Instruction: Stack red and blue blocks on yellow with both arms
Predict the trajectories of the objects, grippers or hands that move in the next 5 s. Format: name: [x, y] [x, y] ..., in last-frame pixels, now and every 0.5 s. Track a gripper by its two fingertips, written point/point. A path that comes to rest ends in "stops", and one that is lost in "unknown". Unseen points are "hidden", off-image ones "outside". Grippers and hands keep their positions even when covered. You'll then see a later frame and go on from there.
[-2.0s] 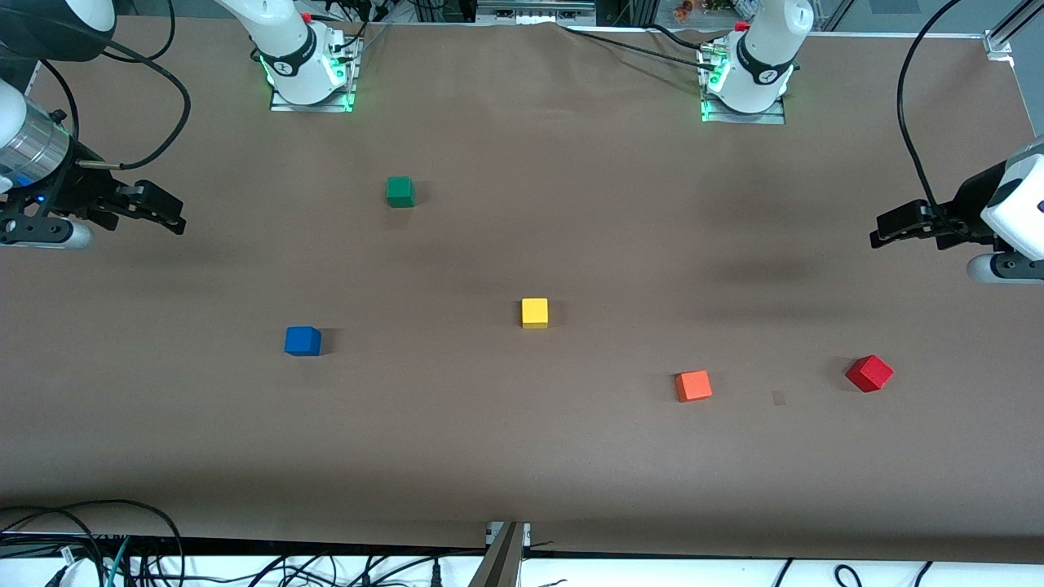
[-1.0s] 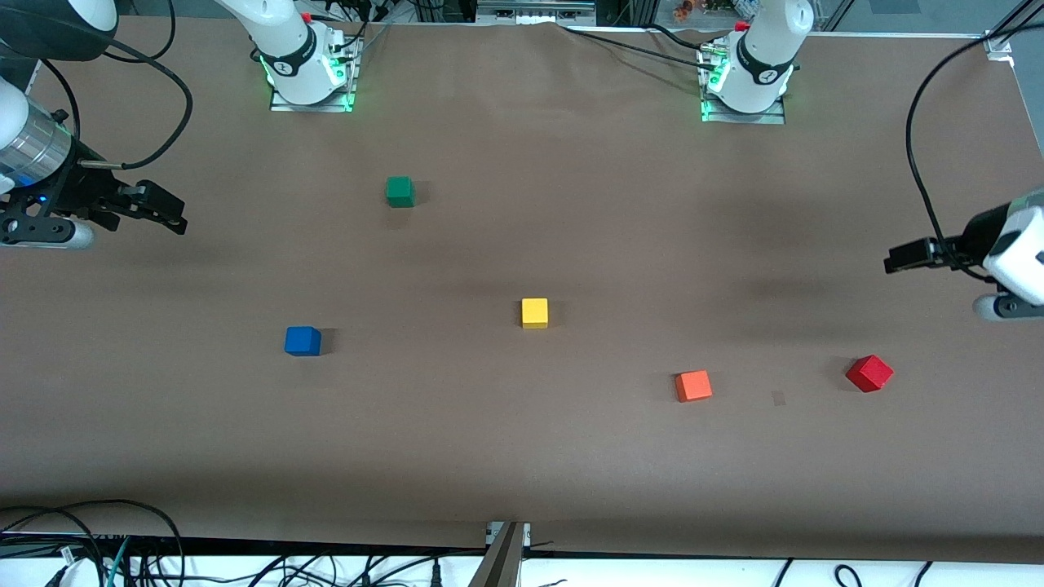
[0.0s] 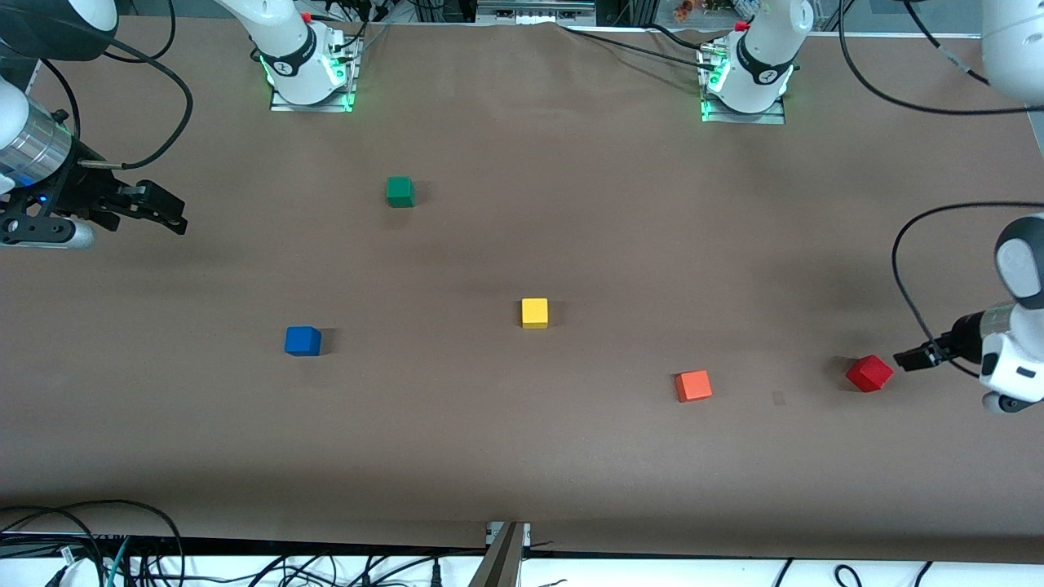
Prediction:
red block: [869, 373] [869, 373] [869, 373] [869, 373] [843, 372] [793, 369] [755, 367] hidden hidden hidden [535, 303]
robot's left gripper: [898, 360]/[942, 340] [888, 384]/[922, 358] [875, 393]/[905, 365] [860, 386]/[888, 357] [859, 379]/[877, 361] [840, 376]/[864, 365] [697, 352]/[726, 349] [547, 280]/[576, 280] [517, 289]/[545, 289] [515, 295]/[542, 296] [520, 298]/[546, 299]
robot's right gripper: [119, 225]/[181, 229] [119, 225]/[181, 229] [119, 225]/[181, 229] [119, 225]/[181, 229] [119, 225]/[181, 229] [119, 226]/[181, 230] [127, 234]/[189, 237] [187, 279]/[242, 279] [231, 315]/[280, 314] [267, 341]/[311, 340] [284, 346]/[321, 346]

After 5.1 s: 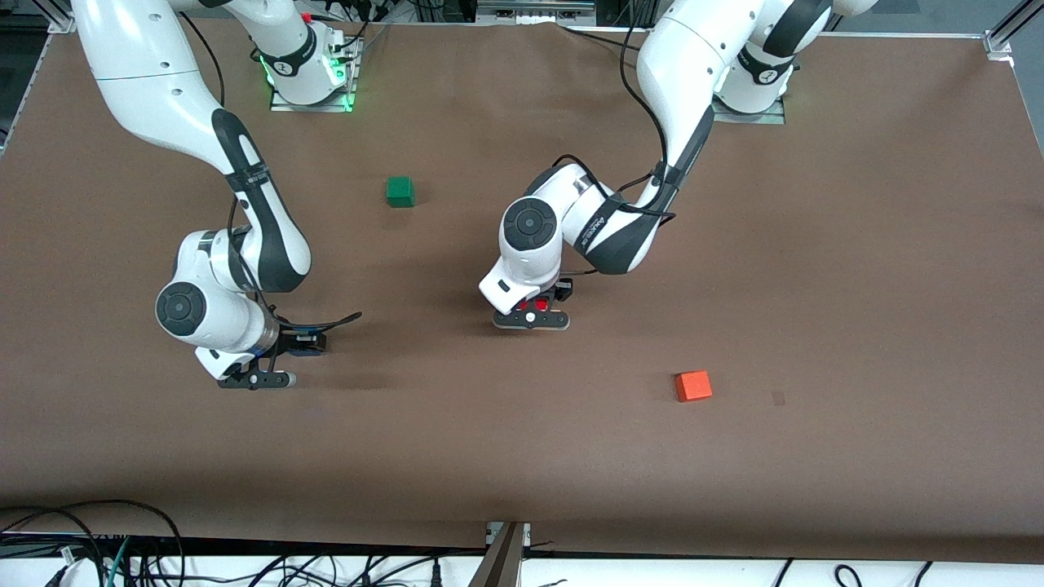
blue block: [302, 341] [287, 325] [272, 308] [256, 292] [346, 288] [468, 292] [524, 294] [533, 291] stops
robot's left gripper: [520, 298]/[546, 299] [522, 300]/[548, 301] [521, 301]/[549, 301] [527, 316]/[574, 314] [619, 355]/[672, 353] [806, 358]/[868, 360] [892, 292]/[962, 290] [879, 243]/[944, 240] [873, 247]/[937, 244] [883, 250]/[947, 246] [880, 250]/[945, 247]
robot's right gripper: [288, 346]/[319, 346] [292, 345]/[316, 345] [257, 327]/[286, 326] [240, 300]/[270, 298] [324, 292]/[355, 292] [464, 293]/[493, 296] [516, 295]/[543, 300] [521, 293]/[548, 298] [520, 295]/[547, 299] [513, 291]/[556, 297] [442, 305]/[492, 319]

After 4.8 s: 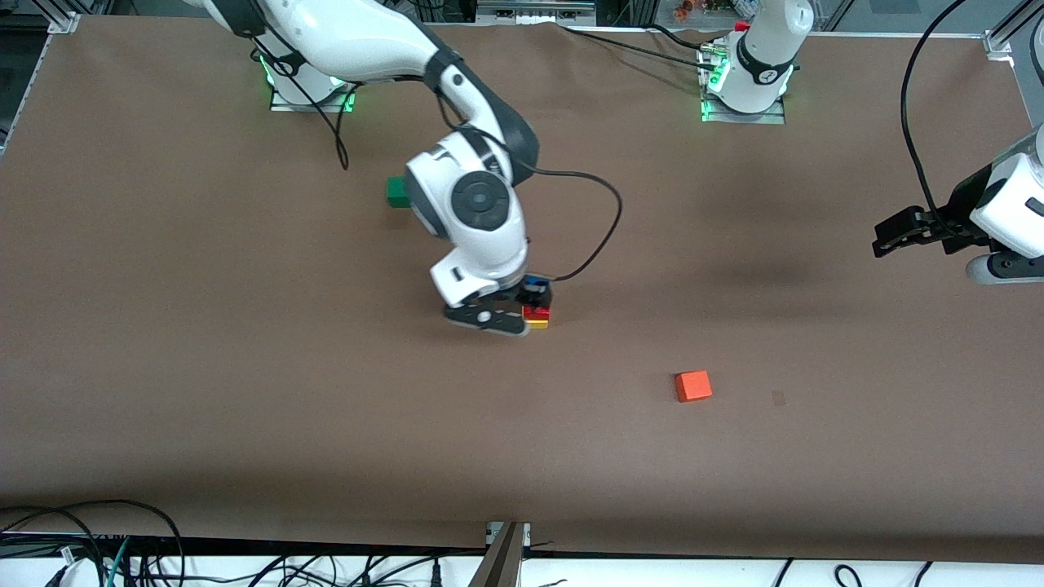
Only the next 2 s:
robot's right gripper: [486, 297]/[533, 307] [322, 301]/[377, 316] [200, 236]/[255, 250] [148, 195]/[203, 206] [132, 199]/[190, 208]

